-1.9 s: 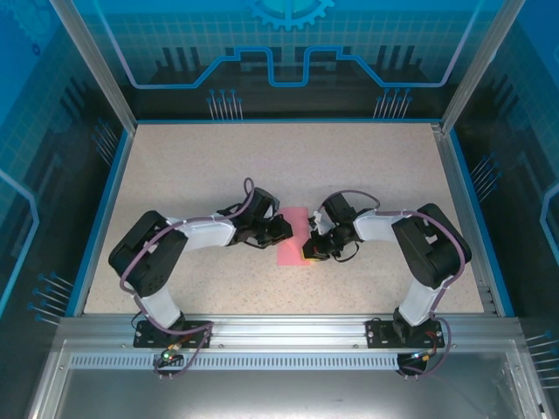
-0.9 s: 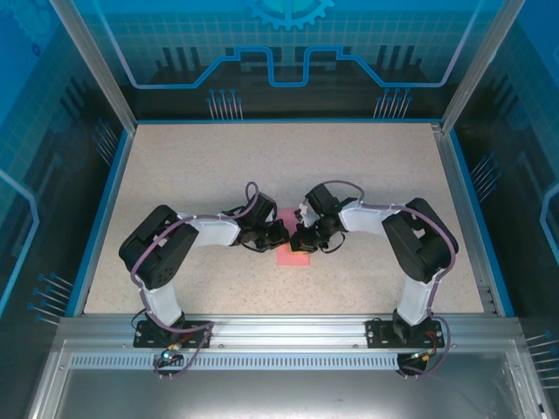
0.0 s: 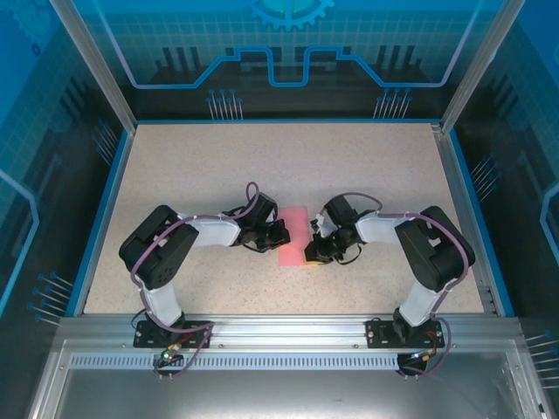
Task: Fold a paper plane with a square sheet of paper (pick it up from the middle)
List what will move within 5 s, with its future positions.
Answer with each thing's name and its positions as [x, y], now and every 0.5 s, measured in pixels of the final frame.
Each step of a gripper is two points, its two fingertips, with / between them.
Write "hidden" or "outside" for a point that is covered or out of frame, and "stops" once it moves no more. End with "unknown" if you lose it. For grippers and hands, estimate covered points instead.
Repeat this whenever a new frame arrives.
robot's left gripper: [287, 241]/[287, 241] [287, 241]/[288, 241] [287, 242]/[288, 241] [292, 241]/[292, 241] [300, 252]/[300, 252] [299, 251]/[299, 251] [291, 242]/[291, 242] [282, 234]/[282, 234] [277, 233]/[277, 233] [292, 235]/[292, 235] [297, 247]/[297, 247]

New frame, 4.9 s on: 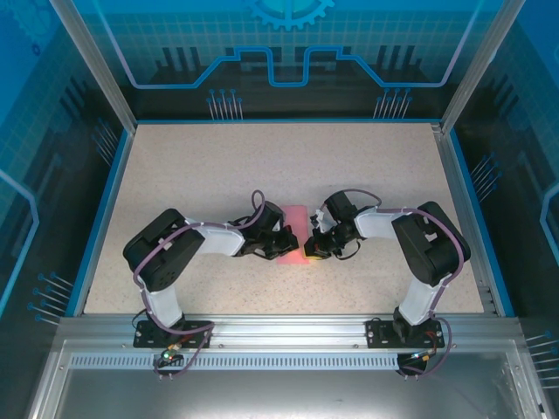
robot's left gripper: [297, 247]/[297, 247] [295, 246]/[295, 246] [281, 235]/[281, 235] [277, 226]/[279, 226] [284, 239]/[285, 239] stops
robot's right gripper: [305, 257]/[305, 257] [305, 257]/[305, 257] [305, 257]/[305, 257] [305, 257]/[305, 257] [305, 257]/[305, 257] [294, 247]/[295, 248] [297, 255]/[299, 256] [308, 264]/[310, 264] [311, 246]/[318, 248] [306, 242]/[314, 245] [306, 241]/[312, 244]

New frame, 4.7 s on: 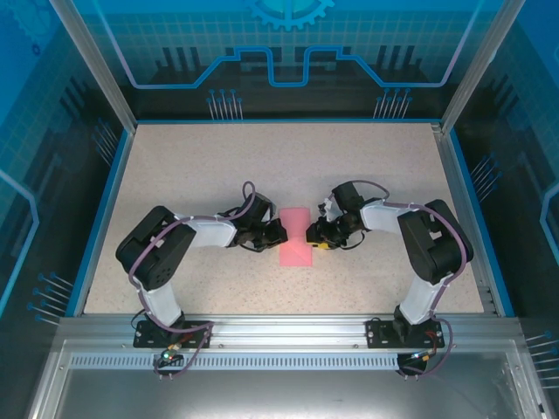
pink folded paper: [295, 237] [295, 237] [295, 237] [295, 237] [294, 237] [298, 234] [300, 210] [310, 207] [320, 204] [343, 211] [326, 224]
robot's left gripper: [285, 240]/[286, 240] [285, 240]/[285, 240] [284, 240]/[285, 240] [284, 240]/[284, 240] [284, 235]/[288, 234] [274, 227]/[280, 224] [265, 229]/[273, 225] [261, 225]/[269, 221] [251, 222]/[260, 218] [242, 228]/[252, 222] [234, 228]/[244, 221]
robot's right gripper: [306, 242]/[313, 245] [305, 241]/[311, 243] [304, 240]/[311, 243] [302, 241]/[308, 244] [304, 244]/[307, 245] [308, 241]/[308, 241] [308, 216]/[308, 216] [308, 215]/[308, 215] [324, 211]/[324, 211] [348, 221]/[348, 221] [334, 228]/[334, 228]

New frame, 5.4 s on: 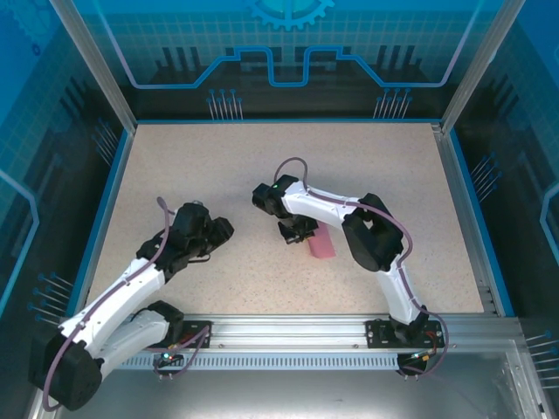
pink folded paper: [314, 230] [302, 231] [303, 232] [301, 234] stops
robot's left gripper: [218, 235]/[228, 228] [219, 241]/[230, 233] [234, 241]/[245, 234] [250, 234]/[259, 229] [284, 219]/[288, 217] [286, 224]/[289, 222] [284, 227]/[286, 225] [283, 227]/[286, 226] [283, 227]/[286, 226] [281, 226]/[290, 223] [277, 239]/[291, 238]
robot's right gripper: [307, 238]/[309, 238] [290, 238]/[300, 238] [294, 239]/[297, 239] [288, 236]/[294, 239] [320, 227]/[328, 232] [310, 233]/[317, 236] [306, 233]/[314, 236] [304, 233]/[312, 237] [306, 234]/[311, 237] [307, 234]/[309, 235] [307, 239]/[309, 240]

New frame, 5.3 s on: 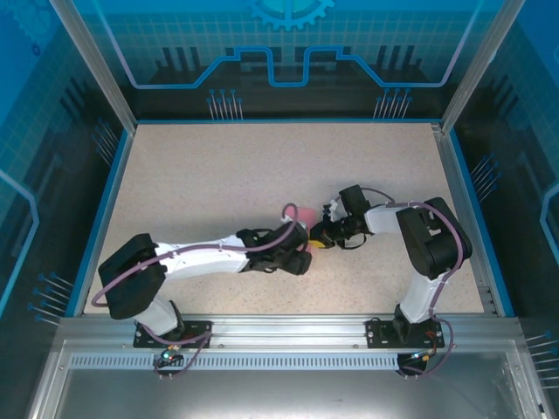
robot's left gripper: [285, 253]/[304, 260] [294, 255]/[312, 269] [298, 255]/[309, 265] [301, 257]/[303, 259] [297, 256]/[297, 256] [294, 251]/[304, 258] [298, 256]/[312, 268] [302, 258]/[303, 259] [297, 250]/[297, 250] [294, 246]/[294, 246] [291, 244]/[291, 244]
robot's right gripper: [307, 241]/[308, 242] [309, 239]/[310, 240] [308, 239]/[310, 241] [308, 239]/[310, 241] [308, 239]/[311, 242] [309, 240]/[310, 241] [309, 240]/[310, 241] [309, 240]/[310, 241] [313, 237]/[316, 239] [314, 225]/[316, 227] [305, 218]/[306, 219]

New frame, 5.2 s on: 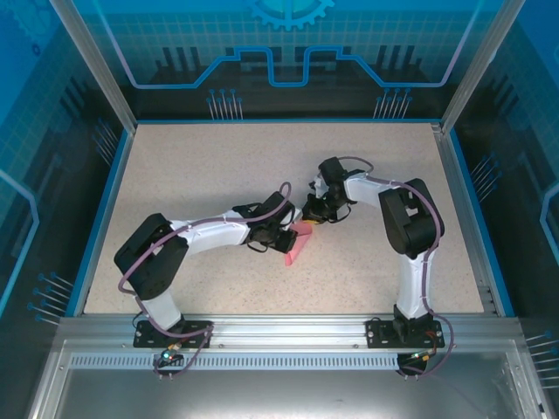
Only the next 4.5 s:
robot's right gripper: [303, 221]/[305, 222] [304, 221]/[305, 222] [304, 221]/[305, 222] [304, 221]/[305, 222] [304, 221]/[305, 222] [306, 219]/[308, 219] [312, 239]/[312, 239] [290, 252]/[290, 252] [288, 257]/[288, 257] [287, 256]/[287, 256]

